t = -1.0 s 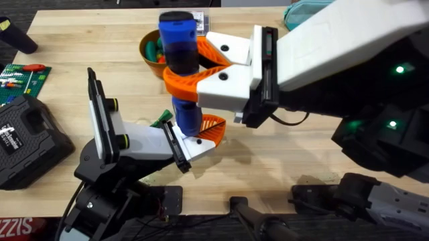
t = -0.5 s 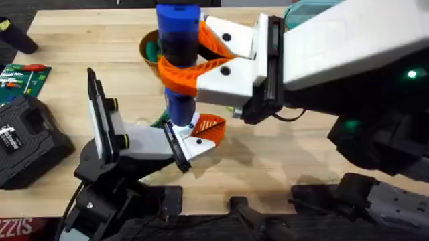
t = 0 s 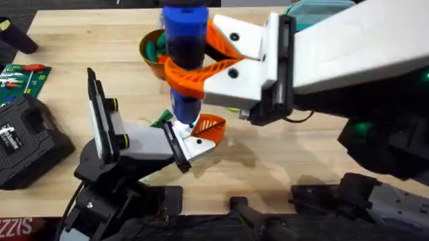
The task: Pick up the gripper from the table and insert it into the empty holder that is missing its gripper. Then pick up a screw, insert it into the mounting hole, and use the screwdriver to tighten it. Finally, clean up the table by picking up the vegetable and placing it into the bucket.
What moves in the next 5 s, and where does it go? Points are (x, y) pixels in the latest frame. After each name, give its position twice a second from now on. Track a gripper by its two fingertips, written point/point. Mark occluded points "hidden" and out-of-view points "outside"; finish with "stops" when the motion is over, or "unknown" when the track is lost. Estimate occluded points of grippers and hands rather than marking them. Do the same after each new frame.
blue electric screwdriver: (186, 61) (187, 64) (188, 66) (188, 66) (189, 66) (190, 67) (191, 66) (187, 58) (173, 44) (197, 46) (250, 15)
left gripper: (225, 119)/(226, 122) (225, 119)/(226, 122) (225, 119)/(226, 122) (225, 119)/(226, 122) (225, 120)/(226, 123) (226, 121)/(227, 124) (227, 122)/(227, 125) (226, 120)/(227, 123) (225, 114)/(226, 116) (231, 120)/(232, 123) (232, 136)/(233, 139)
right gripper: (166, 62)/(176, 35) (168, 66)/(178, 39) (170, 68)/(180, 42) (170, 68)/(180, 42) (171, 66)/(180, 41) (171, 66)/(181, 42) (174, 65)/(183, 42) (168, 56)/(178, 31) (149, 36)/(161, 8) (182, 56)/(172, 23) outside

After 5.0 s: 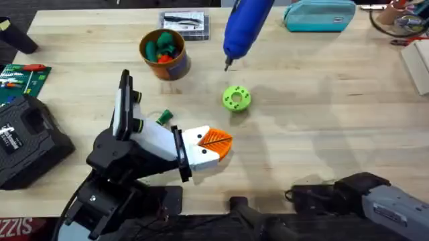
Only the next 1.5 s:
blue electric screwdriver: (250, 15) (246, 27) (242, 39) (238, 51)
left gripper: (232, 136)/(233, 139) (231, 133)/(232, 136) (231, 129)/(232, 133) (230, 126)/(231, 129)

